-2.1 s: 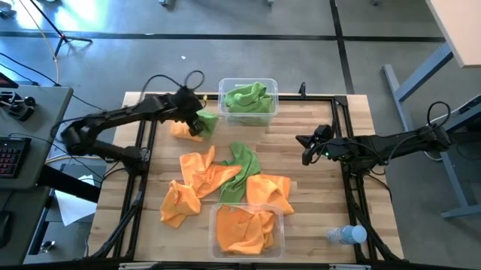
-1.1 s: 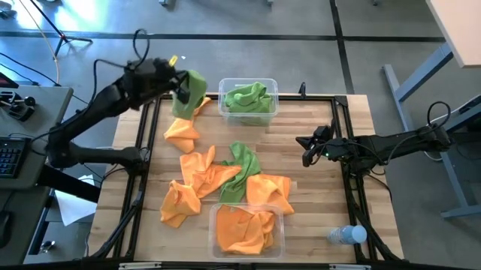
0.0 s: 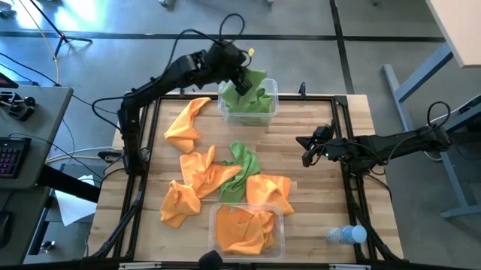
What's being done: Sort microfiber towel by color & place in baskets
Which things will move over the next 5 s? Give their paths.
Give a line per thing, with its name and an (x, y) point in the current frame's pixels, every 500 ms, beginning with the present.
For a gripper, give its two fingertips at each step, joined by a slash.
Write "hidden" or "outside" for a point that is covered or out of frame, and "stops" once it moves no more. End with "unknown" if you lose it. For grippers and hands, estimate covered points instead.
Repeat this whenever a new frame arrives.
green microfiber towel: (243, 87) (247, 93) (251, 98) stops
robot's left gripper: (244, 68)/(244, 68) (269, 72)/(269, 72) (248, 96)/(248, 96) (249, 99)/(249, 99) (248, 94)/(248, 94) (248, 91)/(248, 91) (231, 90)/(235, 91) (219, 84)/(224, 87) (206, 103)/(211, 107) (195, 140)/(198, 142) (194, 151)/(197, 154)

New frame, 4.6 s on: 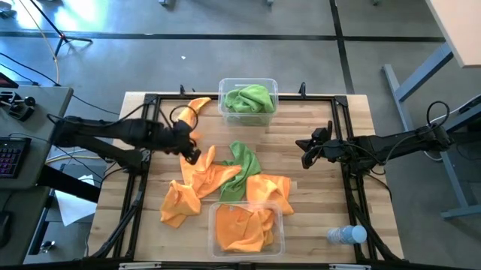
orange microfiber towel: (180, 204) (180, 204) (180, 204) (180, 204) (180, 204) (180, 204) (181, 206) (187, 206) (200, 195) (224, 206) (244, 225)
robot's left gripper: (194, 145)/(197, 147) (196, 151)/(199, 155) (201, 152)/(203, 159) (193, 161)/(193, 168) (172, 178)/(172, 184) (175, 179)/(174, 185) (182, 184)/(181, 190) (187, 199)/(187, 199) (191, 186)/(191, 186) (214, 193)/(214, 193) (249, 222)/(249, 222)
robot's right gripper: (295, 142)/(295, 142) (295, 142)/(295, 142) (294, 150)/(294, 150) (290, 158)/(290, 158) (297, 172)/(297, 172) (301, 177)/(301, 177) (300, 174)/(300, 174) (305, 169)/(305, 169) (309, 173)/(309, 173) stops

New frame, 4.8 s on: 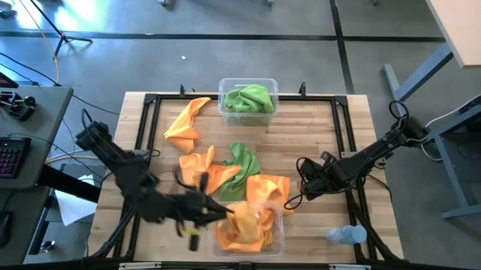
orange microfiber towel: (242, 223) (247, 229) stops
robot's left gripper: (235, 213)/(235, 213) (260, 227)/(260, 227) (246, 229)/(246, 229) (253, 233)/(253, 233) (250, 235)/(254, 239) (243, 221)/(244, 223) (225, 179)/(225, 180) (212, 158)/(212, 158) (203, 142)/(203, 142) (201, 136)/(201, 136) (201, 134)/(201, 134)
robot's right gripper: (308, 173)/(308, 173) (307, 174)/(307, 174) (307, 174)/(307, 174) (307, 173)/(307, 173) (307, 173)/(307, 173) (306, 173)/(306, 173) (301, 170)/(301, 170) (276, 147)/(276, 147) (257, 145)/(257, 145) (254, 156)/(259, 153) (251, 164)/(258, 161)

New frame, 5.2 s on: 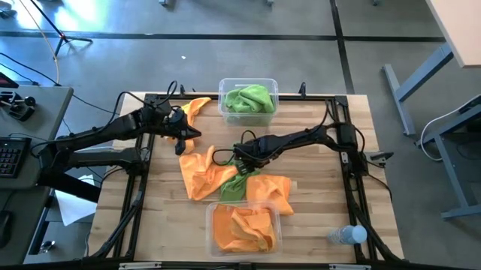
green microfiber towel: (240, 173) (240, 169) (255, 115) (252, 109) (250, 103) (249, 100) stops
robot's right gripper: (250, 168)/(256, 165) (253, 156)/(253, 155) (260, 111)/(260, 111) (257, 61)/(257, 61) (251, 87)/(251, 87) (238, 94)/(238, 94) (242, 99)/(242, 99) (240, 97)/(240, 97) (243, 90)/(245, 90) (258, 95)/(266, 91) (258, 113)/(265, 106)

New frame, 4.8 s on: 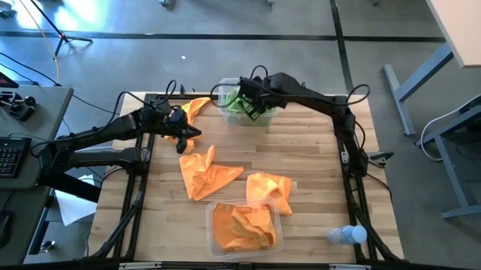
orange microfiber towel: (185, 125) (185, 125) (185, 125) (185, 125) (185, 125) (185, 126) (193, 135) (202, 143) (210, 151) (218, 182) (226, 212)
robot's left gripper: (201, 133)/(201, 133) (201, 133)/(201, 133) (201, 132)/(202, 134) (193, 122)/(197, 126) (180, 128)/(184, 131) (180, 137)/(184, 140) (182, 138)/(182, 139) (183, 130)/(183, 130) (195, 148)/(195, 148) (211, 191)/(211, 191) (217, 213)/(217, 213)
robot's right gripper: (261, 102)/(269, 96) (264, 128)/(271, 121) (273, 156)/(279, 149) (284, 164)/(289, 158) (284, 164)/(288, 157) (283, 163)/(288, 157) (283, 161)/(288, 154) (287, 161)/(292, 154) (294, 166)/(299, 158) (299, 180)/(302, 171) (303, 188)/(305, 178)

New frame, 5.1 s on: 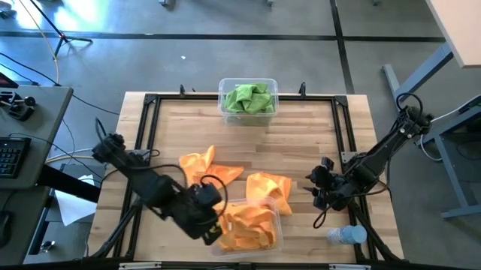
orange microfiber towel: (228, 218) (244, 219) (245, 223) stops
orange microfiber towel: (269, 193) (269, 193) (269, 193) (269, 193) (269, 193) (269, 193) (268, 192) (268, 192) (282, 179) (270, 186) (240, 206)
robot's left gripper: (220, 216)/(220, 216) (236, 215)/(236, 215) (237, 222)/(237, 222) (239, 222)/(240, 222) (237, 219)/(243, 223) (232, 211)/(237, 216) (213, 179)/(218, 186) (200, 163)/(204, 170) (189, 160)/(191, 166) stops
robot's right gripper: (303, 188)/(306, 179) (303, 187)/(305, 177) (303, 187)/(305, 177) (304, 186)/(306, 177) (304, 186)/(306, 177) (300, 188)/(302, 179) (285, 195)/(287, 185) (272, 193)/(274, 184) (282, 181)/(283, 180) (287, 154)/(287, 154) (252, 172)/(252, 172)

